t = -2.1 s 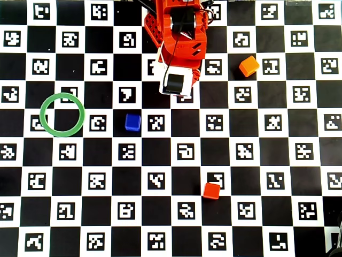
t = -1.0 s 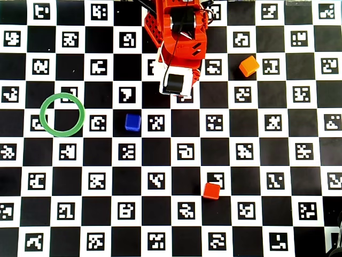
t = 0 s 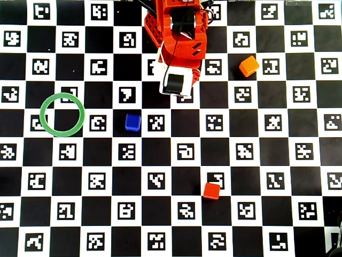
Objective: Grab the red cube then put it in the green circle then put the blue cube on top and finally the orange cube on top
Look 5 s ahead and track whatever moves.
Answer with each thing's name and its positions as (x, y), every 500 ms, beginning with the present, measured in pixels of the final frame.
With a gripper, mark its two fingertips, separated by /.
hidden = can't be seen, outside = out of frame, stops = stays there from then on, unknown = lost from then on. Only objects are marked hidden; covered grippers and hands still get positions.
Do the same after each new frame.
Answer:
red robot gripper: (187, 88)/(185, 84) (187, 88)/(185, 84) (187, 88)/(185, 84) (191, 89)/(188, 84) (195, 91)/(191, 84) (227, 112)/(218, 96) (243, 148)/(234, 125) (237, 186)/(235, 160) (224, 202)/(226, 175) (216, 208)/(219, 181) (212, 210)/(214, 184)

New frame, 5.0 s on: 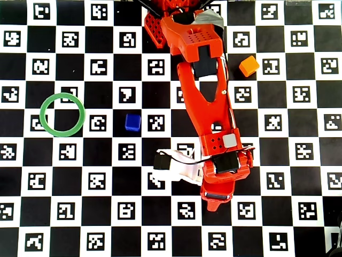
red robot gripper: (212, 210)/(214, 184) (214, 206)/(215, 185) (207, 198)/(208, 182) (165, 177)/(166, 161) (122, 156)/(121, 139) (79, 135)/(79, 118) (60, 123)/(62, 105) (60, 124)/(62, 106) (61, 123)/(63, 105) (61, 128)/(63, 105) (60, 133)/(63, 105)

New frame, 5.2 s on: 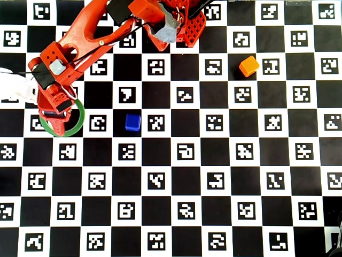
red robot gripper: (60, 135)/(63, 105) (59, 135)/(62, 103) (61, 130)/(65, 95) (92, 134)/(95, 101) (123, 138)/(126, 107) (127, 142)/(129, 110) (131, 145)/(132, 113) (134, 146)/(134, 115) (134, 140)/(134, 115) (132, 131)/(131, 114) (126, 128)/(126, 111)

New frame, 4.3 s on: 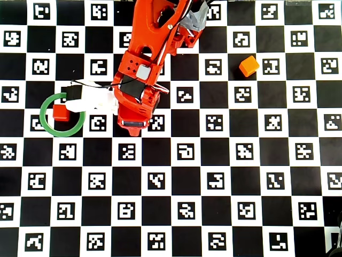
red robot gripper: (134, 133)/(134, 115) (128, 129)/(128, 112) (123, 126)/(122, 109) (104, 121)/(104, 104) (73, 116)/(74, 99) (60, 117)/(62, 100) (59, 120)/(60, 103) (58, 121)/(60, 103) (59, 120)/(61, 103) (61, 123)/(62, 103) (59, 138)/(62, 102)

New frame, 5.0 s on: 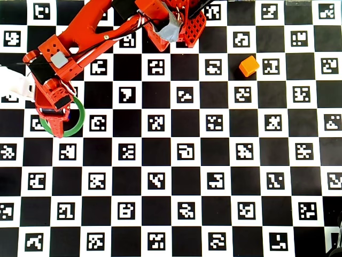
red robot gripper: (59, 138)/(62, 102) (81, 135)/(85, 97) (103, 132)/(108, 91) (137, 124)/(139, 84) (188, 110)/(182, 74) (239, 96)/(226, 65) (268, 87)/(251, 59) (266, 85)/(249, 58) (264, 83)/(246, 57) (263, 83)/(245, 58) (261, 84)/(244, 59)

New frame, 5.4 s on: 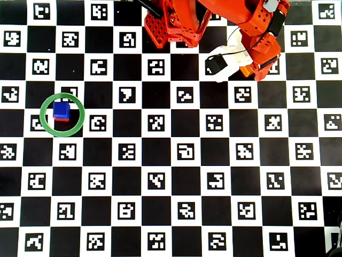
orange cube: (249, 66) (248, 65) (242, 69) hidden hidden hidden hidden hidden (57, 105) stops
red robot gripper: (258, 80)/(244, 59) (254, 74)/(244, 59) (248, 78)/(238, 62) (207, 100)/(200, 84) (167, 122)/(162, 105) (126, 144)/(123, 127) (103, 135)/(102, 118) (79, 127)/(80, 108) (56, 118)/(58, 99) stops

